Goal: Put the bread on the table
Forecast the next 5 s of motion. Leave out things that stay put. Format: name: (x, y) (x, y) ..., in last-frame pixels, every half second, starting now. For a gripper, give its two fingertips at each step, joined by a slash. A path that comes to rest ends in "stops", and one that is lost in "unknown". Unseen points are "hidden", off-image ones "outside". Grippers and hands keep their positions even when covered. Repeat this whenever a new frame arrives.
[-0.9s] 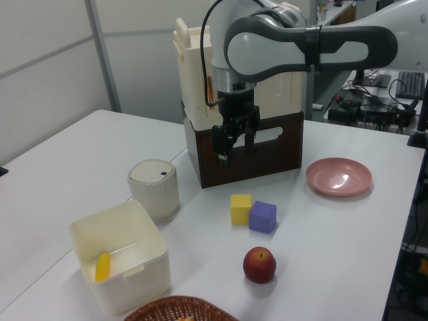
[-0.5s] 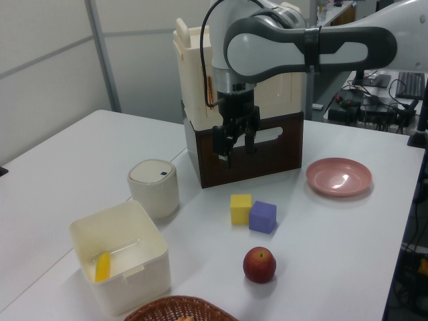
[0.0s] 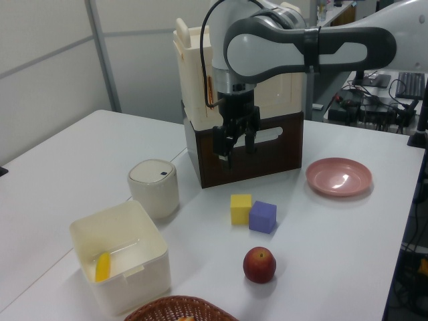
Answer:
orange-topped bread roll: hidden hidden hidden hidden hidden hidden hidden hidden hidden (199, 311) (215, 245)
gripper: (249, 152)/(228, 168) (251, 154)/(230, 170) (255, 172)/(236, 190) (255, 189)/(237, 208) (238, 221)/(217, 245) (226, 288)/(192, 316) outside outside outside (208, 320)/outside (221, 231)/(211, 240)

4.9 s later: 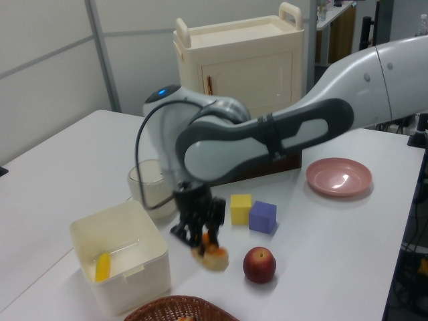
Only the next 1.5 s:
orange-topped bread roll: (210, 253) (234, 218) (228, 241) (227, 240)
gripper: (216, 246)/(205, 255) (239, 198)/(229, 211) (244, 155)/(226, 175) (256, 133)/(235, 148)

